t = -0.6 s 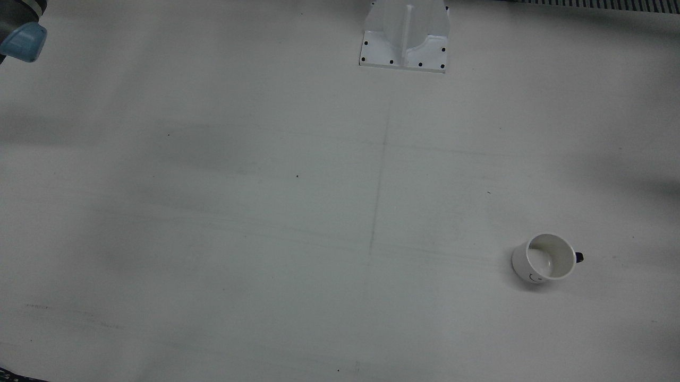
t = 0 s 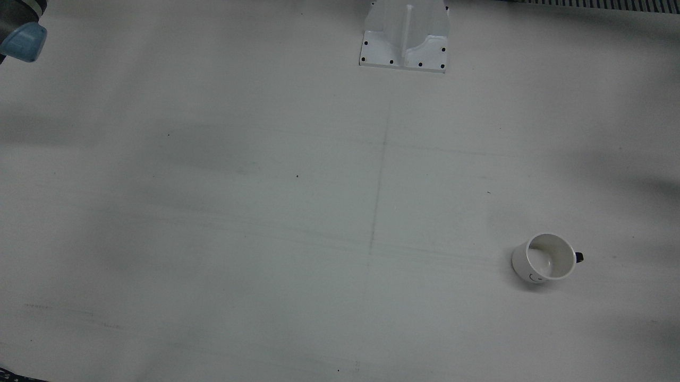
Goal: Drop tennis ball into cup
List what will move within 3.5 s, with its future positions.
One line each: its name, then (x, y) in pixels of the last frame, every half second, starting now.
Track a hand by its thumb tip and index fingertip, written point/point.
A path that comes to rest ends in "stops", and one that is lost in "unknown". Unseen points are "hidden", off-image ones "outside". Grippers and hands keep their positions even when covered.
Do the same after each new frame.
yellow tennis ball: hidden hidden hidden (598, 230) (596, 229) (589, 233) (570, 244) (551, 255)
robot hand: outside outside outside (556, 212)/(570, 236) (555, 211)/(566, 238) (565, 213)/(568, 256) (585, 219)/(588, 282) (605, 225)/(608, 308)

